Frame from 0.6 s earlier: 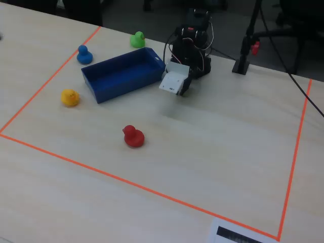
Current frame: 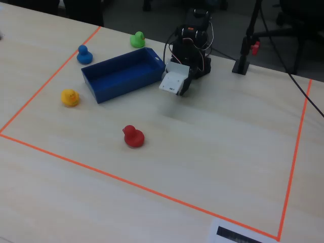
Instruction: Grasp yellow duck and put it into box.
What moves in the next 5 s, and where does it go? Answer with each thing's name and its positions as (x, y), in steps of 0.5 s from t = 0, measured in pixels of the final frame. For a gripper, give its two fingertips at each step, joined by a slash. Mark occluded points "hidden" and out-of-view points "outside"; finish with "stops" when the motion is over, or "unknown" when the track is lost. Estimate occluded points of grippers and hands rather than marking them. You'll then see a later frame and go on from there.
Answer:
gripper: (179, 96)/(179, 96) (179, 96)/(179, 96) (179, 96)/(179, 96) (179, 96)/(179, 96) (179, 96)/(179, 96) (178, 97)/(178, 97) (157, 90)/(157, 90) (98, 74)/(98, 74) (65, 69)/(64, 69) (55, 78)/(50, 82) (63, 88)/(57, 94)

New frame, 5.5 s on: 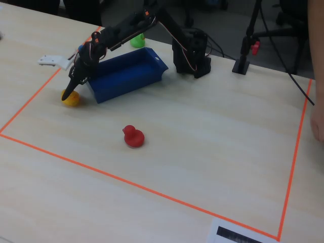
yellow rubber duck: (70, 98) (69, 97) (67, 96) (82, 77) (103, 55) (112, 63) (121, 71) (126, 76) stops
gripper: (67, 93)/(61, 101) (64, 97)/(61, 102) (59, 96)/(59, 97) (68, 73)/(67, 73) (104, 52)/(104, 53) (120, 62)/(120, 63) (120, 63)/(117, 72) (128, 67)/(128, 67) (177, 96)/(177, 96) (180, 96)/(180, 96) (180, 96)/(180, 96)

